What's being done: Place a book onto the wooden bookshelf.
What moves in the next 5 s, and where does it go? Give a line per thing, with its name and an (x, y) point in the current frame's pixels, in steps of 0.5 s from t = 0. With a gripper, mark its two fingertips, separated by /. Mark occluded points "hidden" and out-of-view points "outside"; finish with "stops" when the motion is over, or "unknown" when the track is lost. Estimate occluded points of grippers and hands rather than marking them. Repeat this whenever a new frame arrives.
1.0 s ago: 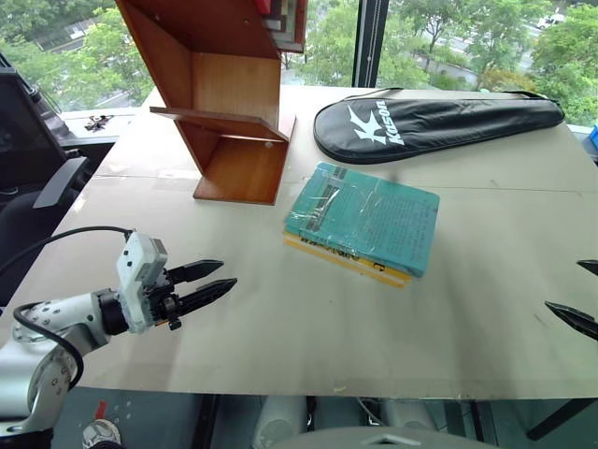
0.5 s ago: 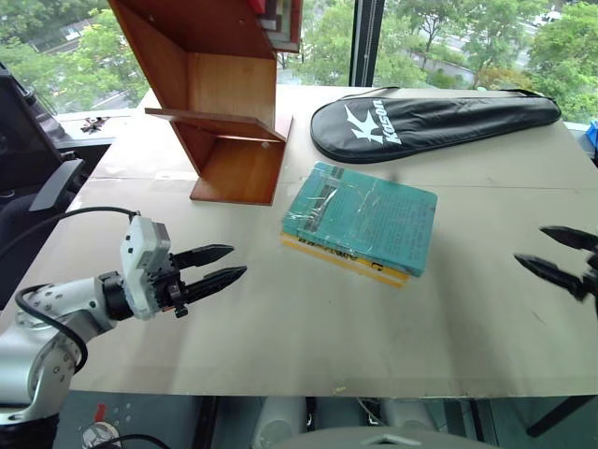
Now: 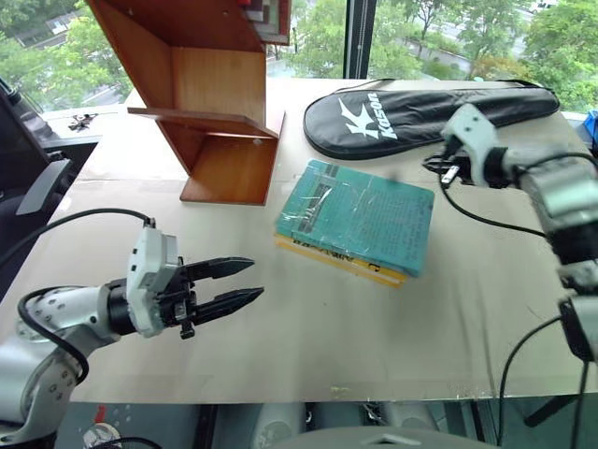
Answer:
teal plastic-wrapped book: (358, 214) (358, 214) (351, 226) (350, 235) (358, 236) (363, 235) (365, 215) (368, 166) (299, 13) (235, 86) (233, 95)
left gripper: (255, 262)/(264, 289) (252, 264)/(264, 291) (250, 265)/(263, 291) (262, 274)/(274, 289) (298, 265)/(305, 270) (329, 246)/(329, 256) (336, 235)/(333, 244) (326, 211)/(323, 219) (277, 7)/(278, 34) (215, 67)/(213, 95) (230, 90)/(242, 125)
right gripper: (428, 159)/(421, 165) (399, 173)/(394, 178) (386, 182)/(381, 187) (403, 189)/(399, 206) (447, 204)/(441, 250) (462, 231)/(456, 295) (469, 224)/(461, 287) (485, 211)/(469, 268) (513, 184)/(487, 235) (519, 163)/(489, 216) (513, 152)/(483, 207)

